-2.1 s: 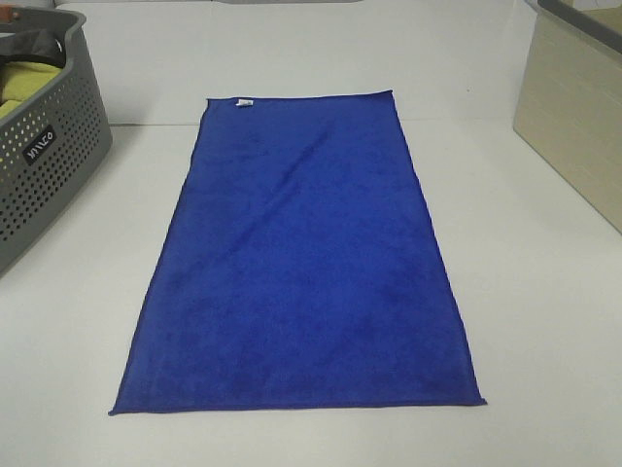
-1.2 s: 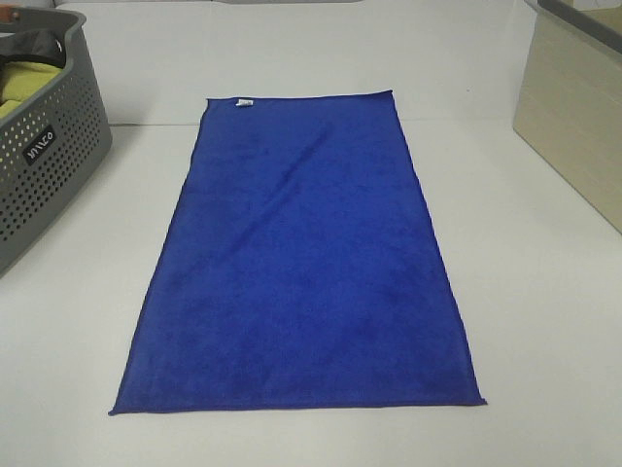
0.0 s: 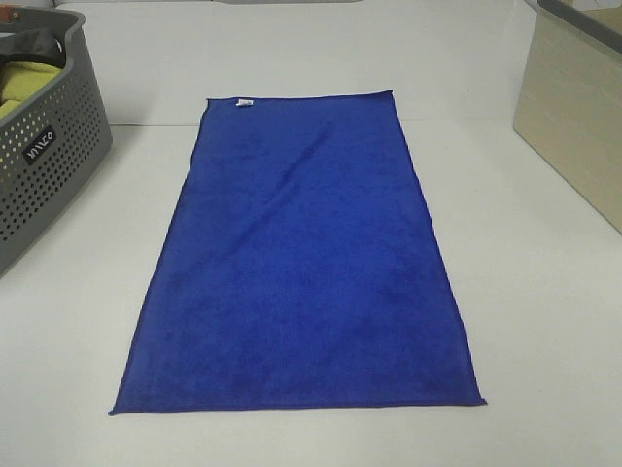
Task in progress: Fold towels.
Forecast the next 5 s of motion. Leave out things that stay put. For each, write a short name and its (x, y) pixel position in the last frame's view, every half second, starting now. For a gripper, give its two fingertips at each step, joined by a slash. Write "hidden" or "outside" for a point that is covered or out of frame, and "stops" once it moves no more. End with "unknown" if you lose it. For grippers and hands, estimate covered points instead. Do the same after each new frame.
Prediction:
left gripper: outside outside outside outside outside outside (133, 302)/(82, 321) (150, 317)/(115, 332) (168, 331)/(148, 343) (180, 344)/(173, 352) (167, 348)/(163, 357)
right gripper: outside outside outside outside outside outside (486, 262)/(546, 286) (463, 288)/(511, 308) (439, 314)/(475, 331) (423, 335)/(444, 348) (434, 340)/(439, 348)

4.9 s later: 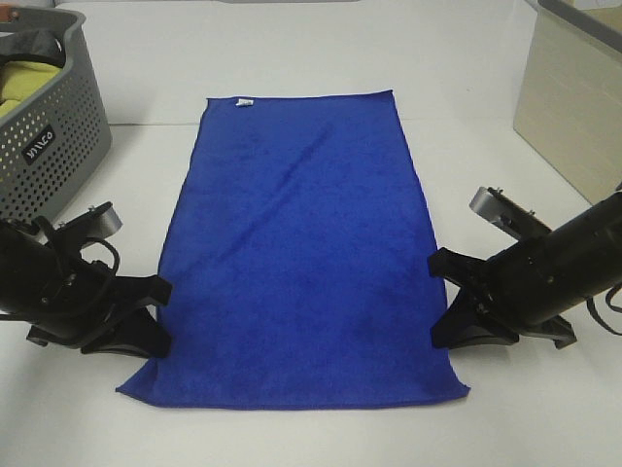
blue towel: (300, 264) (299, 288) (298, 321) (297, 304) (300, 240) (298, 211) (295, 188) (294, 174) (294, 183) stops
left gripper: (170, 344)/(165, 353) (150, 373)/(145, 383) (128, 428)/(123, 440) (139, 377)/(133, 390) (176, 252)/(171, 262) (186, 194)/(182, 201) (193, 146)/(188, 151) (198, 120)/(191, 124) (217, 125)/(183, 129) (233, 170)/(192, 176) (203, 190)/(158, 200)
right gripper: (431, 337)/(436, 344) (449, 364)/(454, 374) (468, 435)/(473, 446) (458, 373)/(463, 384) (430, 233)/(434, 242) (413, 177)/(417, 184) (396, 135)/(401, 140) (388, 112)/(396, 117) (373, 130)/(414, 139) (382, 151)/(425, 166) (402, 162)/(445, 177)

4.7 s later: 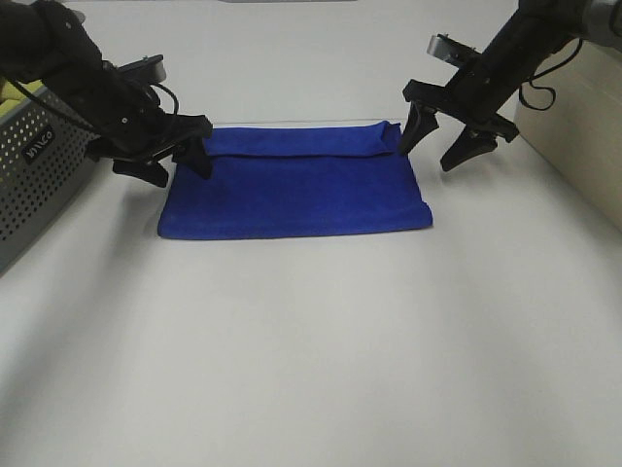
blue towel: (294, 183) (294, 183) (295, 183) (296, 183) (297, 198) (297, 193) stops
left gripper: (209, 176)/(165, 185) (197, 202)/(152, 213) (204, 204)/(182, 210) (205, 208)/(200, 210) (197, 217)/(192, 221) (198, 195)/(192, 199) (198, 173)/(192, 176) (206, 164)/(200, 166) (234, 149)/(183, 164) (217, 153)/(156, 160) (216, 164)/(184, 167)
right gripper: (400, 153)/(444, 168) (403, 169)/(446, 185) (390, 188)/(413, 196) (391, 203)/(397, 206) (401, 212)/(406, 215) (400, 199)/(405, 202) (398, 186)/(403, 189) (398, 184)/(402, 187) (380, 179)/(429, 198) (407, 172)/(462, 186) (410, 170)/(466, 183)

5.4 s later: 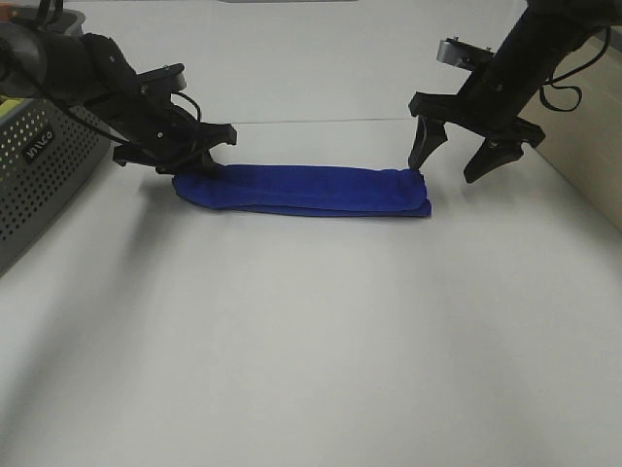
blue towel: (300, 190) (269, 183) (282, 175) (299, 167) (321, 174) (329, 175) (329, 175) (329, 175) (330, 175) (334, 174) (346, 177)
left gripper: (216, 172)/(209, 174) (184, 148)/(178, 150) (240, 127)/(234, 130) (303, 110)/(297, 113) (359, 107)/(338, 121) (345, 55)/(302, 81) (283, 19)/(240, 40) (256, 28)/(214, 46) (239, 34)/(196, 51) (236, 36)/(194, 51) (236, 39)/(193, 54)
right gripper: (411, 169)/(467, 181) (411, 169)/(467, 181) (407, 167)/(462, 180) (403, 166)/(458, 180) (403, 166)/(458, 183) (382, 151)/(434, 171) (326, 137)/(376, 160) (255, 154)/(306, 171) (243, 156)/(294, 170) (299, 145)/(348, 161) (330, 150)/(380, 167)

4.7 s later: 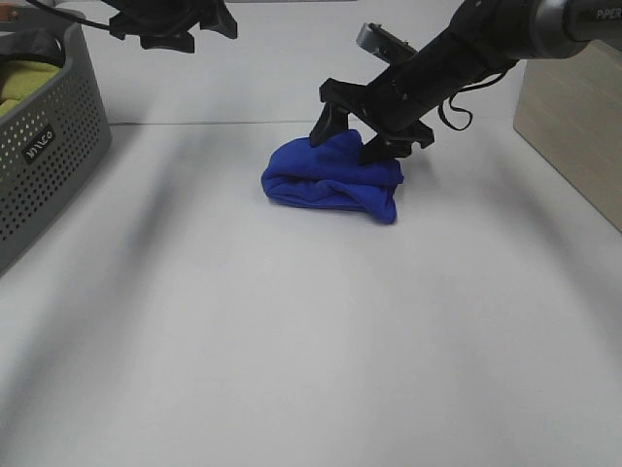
blue towel: (335, 174) (351, 179) stops
left gripper: (235, 36)/(193, 51) (236, 41)/(193, 55) (219, 27)/(172, 38) outside outside outside outside outside outside outside outside
right gripper: (313, 143)/(362, 161) (338, 154)/(389, 170) (349, 109)/(404, 126) (410, 121)/(476, 133) (501, 161)/(584, 161) outside outside outside outside outside outside

